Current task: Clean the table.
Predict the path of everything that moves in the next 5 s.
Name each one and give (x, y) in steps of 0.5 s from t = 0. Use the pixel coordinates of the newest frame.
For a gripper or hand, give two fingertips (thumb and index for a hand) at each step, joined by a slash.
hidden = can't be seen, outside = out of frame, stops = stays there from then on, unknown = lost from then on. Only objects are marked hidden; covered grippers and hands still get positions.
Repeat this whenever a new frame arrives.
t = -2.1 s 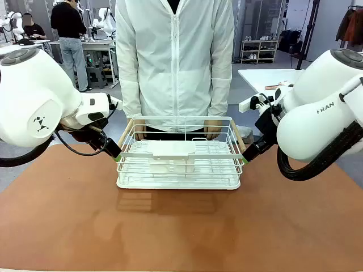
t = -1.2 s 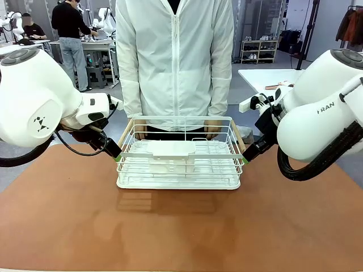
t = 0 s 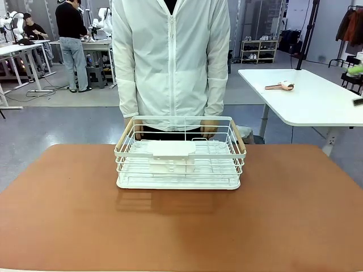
pink lint roller: (281, 86) (281, 86) (281, 86) (281, 86) (281, 86) (281, 86) (283, 84) (279, 74) (232, 79) (185, 83) (142, 88)
hand on the left: (142, 135)/(139, 141) (144, 135)/(140, 141) (144, 135)/(141, 141) (157, 139)/(153, 143) (192, 134)/(187, 140) (232, 121)/(228, 127) (224, 124)/(216, 129) (227, 114)/(222, 121) (203, 102)/(198, 108) (179, 90)/(175, 96) (143, 87)/(136, 95)
hand on the right: (201, 134)/(205, 139) (203, 133)/(206, 138) (203, 128)/(206, 133) (227, 114)/(230, 119) (261, 95)/(267, 97) (271, 81)/(278, 82) (277, 83)/(282, 85) (274, 75)/(276, 79) (231, 74)/(231, 79) (187, 73)/(186, 78) (189, 94)/(189, 99)
robot's right gripper: (356, 104)/(353, 75) outside outside stops

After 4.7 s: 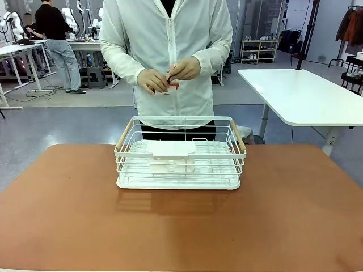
pink lint roller: (167, 85) (125, 90) (96, 95) (90, 96) (86, 97) (82, 98) (79, 100) (77, 100) stops
hand on the left: (169, 86)/(166, 91) (125, 88)/(116, 98) (95, 90)/(82, 102) (89, 92)/(76, 104) (86, 93)/(71, 106) (82, 93)/(67, 106) (80, 94)/(64, 107) (78, 95)/(63, 108) stops
hand on the right: (170, 73)/(168, 78) (202, 108)/(203, 113) (230, 131)/(233, 137) (231, 134)/(234, 140) (221, 135)/(223, 141) (216, 136)/(219, 141) stops
robot's left gripper: outside outside outside outside outside (6, 67)/outside (32, 73)/(26, 104) (52, 73)/(45, 104) (60, 78)/(52, 108) (63, 84)/(58, 107) (64, 92)/(62, 101)

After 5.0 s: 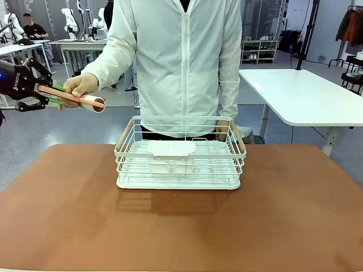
white wire dish rack: (180, 154) (180, 154) (180, 154) (180, 154) (180, 154) (180, 154) (181, 147) (186, 114) (191, 108) (195, 106) (171, 100)
pink lint roller: (75, 100) (74, 100) (74, 101) (74, 101) (74, 101) (74, 101) (74, 101) (74, 101) (74, 101) (76, 104) (85, 113)
hand on the left: (75, 94)/(61, 108) (74, 95)/(60, 109) (67, 92)/(58, 110) (84, 111)/(82, 125) (111, 133)/(111, 142) (130, 138)/(119, 144) (137, 131)/(121, 138) (139, 104)/(129, 112) (144, 102)/(134, 109) (151, 101)/(140, 109) (133, 97)/(124, 101)
hand on the right: (216, 137)/(220, 141) (216, 137)/(219, 141) (215, 137)/(219, 141) (214, 137)/(218, 141) (224, 136)/(228, 143) (233, 139)/(243, 145) (225, 135)/(239, 139) (229, 111)/(243, 116) (230, 106)/(244, 113) (233, 107)/(243, 117) (208, 99)/(217, 105)
robot's left gripper: (64, 92)/(62, 101) (64, 93)/(62, 99) (63, 93)/(62, 100) (63, 93)/(62, 100) (63, 93)/(62, 100) (63, 93)/(62, 100) (63, 93)/(62, 100) (63, 93)/(62, 100) (63, 93)/(62, 100) (64, 94)/(62, 100) (71, 98)/(66, 103)

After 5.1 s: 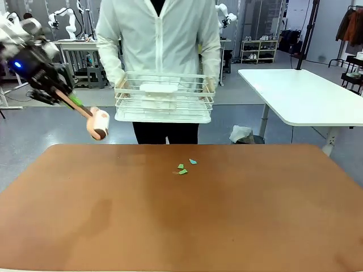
white wire dish rack: (164, 98) (169, 96) (174, 94) (176, 95) (178, 95) (179, 96) (177, 96) stops
pink lint roller: (87, 115) (96, 124) (105, 134) (120, 142) (137, 150) (153, 158) (176, 159) (200, 161) (217, 161) (220, 138) (194, 121)
blue paper scrap: (193, 162) (193, 162) (193, 162) (193, 162) (193, 162) (193, 162) hidden hidden (225, 156) (232, 135) (213, 120)
small green paper scrap: (181, 166) (181, 166) (181, 166) (181, 166) (181, 166) (181, 166) (192, 161) (200, 157) hidden hidden hidden
long green paper scrap: (183, 172) (183, 172) (183, 172) (183, 172) (183, 172) (183, 172) (192, 167) (199, 163) hidden hidden hidden
hand on the left: (128, 96)/(120, 99) (134, 95)/(125, 99) (139, 94)/(131, 99) stops
hand on the right: (201, 97)/(210, 102) (207, 95)/(214, 100) (212, 93)/(219, 97) (214, 92)/(221, 97) (215, 92)/(223, 97) (216, 92)/(224, 97) (214, 92)/(222, 98) stops
robot's left gripper: (78, 104)/(73, 107) (97, 127)/(93, 130) (96, 124)/(92, 127) (132, 133)/(128, 135) (146, 144)/(142, 146) (149, 149)/(145, 151) (164, 149)/(159, 151) (197, 151)/(192, 153) (214, 151)/(210, 153) (216, 125)/(211, 128) (191, 108)/(186, 111)

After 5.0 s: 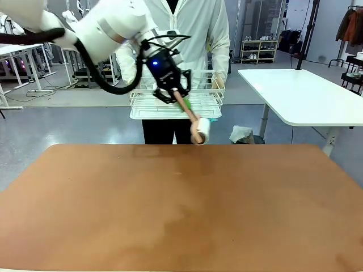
white wire dish rack: (176, 95) (177, 95) (179, 95) (184, 96) (184, 99) (180, 113) (179, 130) (178, 146) (178, 156) stops
pink lint roller: (194, 121) (73, 119) (4, 126) (6, 127) stops
blue paper scrap: (213, 120) (103, 120) (32, 127) (35, 127) stops
hand on the left: (140, 92)/(132, 99) (140, 92)/(133, 98) (142, 92)/(134, 99) (147, 92)/(139, 99) (147, 93)/(139, 99) (141, 103)/(132, 109) (135, 115)/(126, 122) (129, 127)/(119, 135) (125, 132)/(117, 139) (147, 127)/(145, 132) (161, 131)/(157, 136)
hand on the right: (213, 92)/(221, 97) (214, 92)/(222, 97) (217, 92)/(224, 98) (221, 93)/(229, 99) (222, 96)/(230, 102) (223, 106)/(231, 112) (227, 117)/(236, 123) (231, 128)/(240, 134) (228, 131)/(236, 138) (232, 126)/(235, 132) (221, 131)/(224, 136)
robot's left gripper: (191, 108)/(186, 111) (77, 105)/(72, 106) outside stops

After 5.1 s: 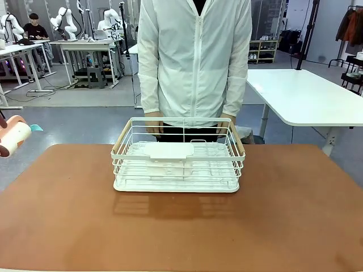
pink lint roller: (7, 128) (12, 130) (20, 133) (38, 139) (56, 146) (69, 153) (70, 155) (71, 157) (69, 161) (70, 168) (70, 168)
blue paper scrap: (36, 128) (39, 129) (45, 133) hidden hidden hidden hidden hidden hidden (62, 153) (62, 153)
hand on the left: (163, 132)/(159, 137) (159, 131)/(156, 136) (146, 132)/(143, 138) (146, 132)/(143, 138) (146, 132)/(143, 139) (143, 132)/(141, 139) (141, 132)/(139, 139) stops
hand on the right: (218, 132)/(221, 137) (210, 131)/(213, 136) (200, 132)/(202, 138) (202, 132)/(205, 138) (204, 132)/(207, 138) (205, 133)/(208, 138) (203, 132)/(206, 138) (200, 132)/(203, 138) stops
robot's left gripper: outside outside (15, 117)/(7, 119) (50, 109)/(46, 113) (61, 129)/(58, 134) (64, 144)/(62, 148) (69, 147)/(66, 152) (68, 146)/(63, 156) (67, 141)/(56, 161) (59, 143)/(42, 161) (58, 142)/(41, 160)

